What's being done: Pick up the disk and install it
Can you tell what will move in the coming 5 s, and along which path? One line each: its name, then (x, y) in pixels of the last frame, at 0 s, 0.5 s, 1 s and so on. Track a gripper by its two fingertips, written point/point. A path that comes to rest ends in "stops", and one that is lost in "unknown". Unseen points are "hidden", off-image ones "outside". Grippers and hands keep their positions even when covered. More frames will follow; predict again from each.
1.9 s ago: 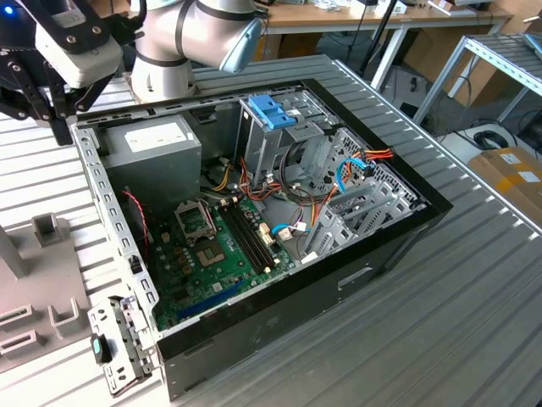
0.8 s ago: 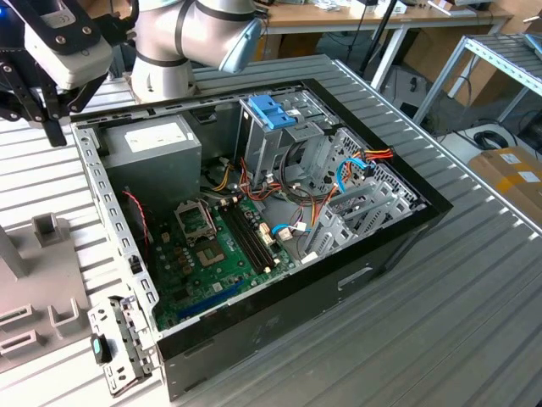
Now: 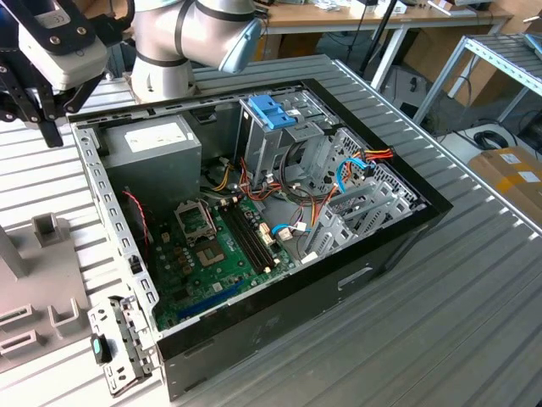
gripper: (61, 150)/(60, 150) (58, 150)/(57, 150) (55, 151)/(54, 151) (52, 152)/(51, 152) (48, 152)/(48, 152) (44, 153)/(44, 153) (42, 154)/(41, 154) (38, 154)/(38, 154) (36, 155)/(35, 155) stops

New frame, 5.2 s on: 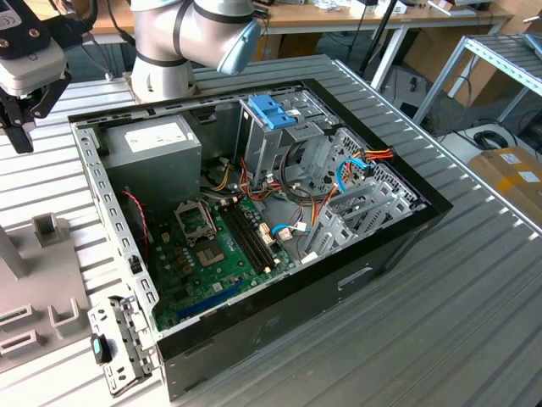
gripper: (31, 156)/(30, 156) (29, 156)/(28, 157) (27, 157)/(26, 157) (25, 157)/(24, 158) (22, 158)/(21, 158) (18, 159)/(17, 159) (13, 160)/(13, 160) (11, 160)/(10, 160) (8, 161)/(8, 161) (6, 161)/(5, 162) (3, 162)/(3, 162)

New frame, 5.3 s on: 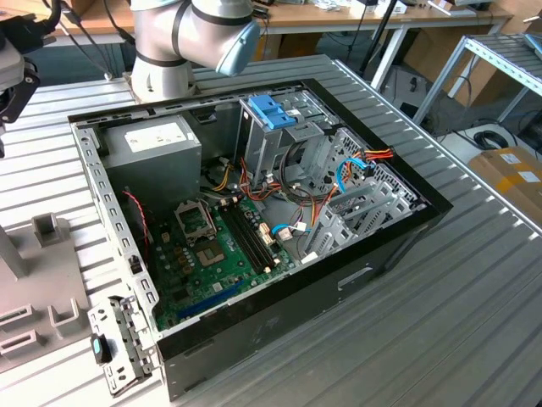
gripper: (2, 162)/(2, 162) outside outside outside outside outside outside outside outside outside outside

